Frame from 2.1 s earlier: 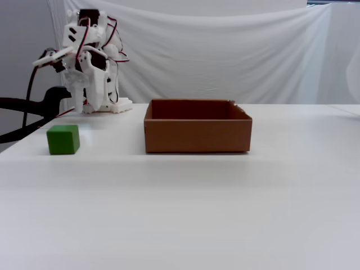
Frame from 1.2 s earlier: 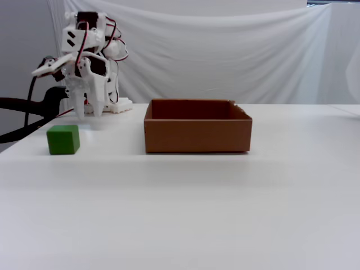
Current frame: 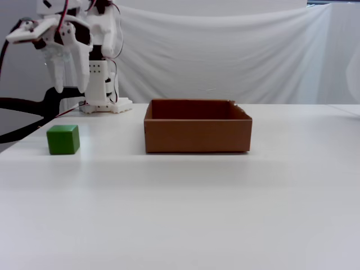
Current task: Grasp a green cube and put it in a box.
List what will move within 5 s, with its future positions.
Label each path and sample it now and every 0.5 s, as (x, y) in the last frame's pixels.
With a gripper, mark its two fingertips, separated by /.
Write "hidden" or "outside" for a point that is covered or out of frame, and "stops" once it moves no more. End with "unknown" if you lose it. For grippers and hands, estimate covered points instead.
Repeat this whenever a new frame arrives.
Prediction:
green cube: (64, 140) (64, 140) (64, 140) (64, 140) (64, 140) (65, 140) (65, 140) (69, 128) (95, 100) (142, 87) (174, 94)
white robot gripper: (60, 92)/(82, 92) (53, 99)/(82, 101) (48, 109)/(81, 111) (45, 120)/(81, 121) (50, 132)/(87, 134) (51, 137)/(87, 140) (51, 137)/(84, 140) (56, 125)/(85, 128) (83, 97)/(111, 100) (130, 85)/(156, 86) (161, 94)/(187, 93)

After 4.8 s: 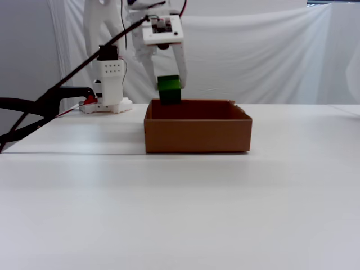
green cube: (169, 89) (180, 101) (190, 113) (193, 119) stops
white robot gripper: (157, 89)/(183, 88) (167, 102)/(193, 101) (178, 114)/(203, 114) (169, 102)/(196, 100) (130, 85)/(157, 83) (92, 91)/(112, 88) (91, 100)/(110, 97) (91, 110)/(107, 105) stops

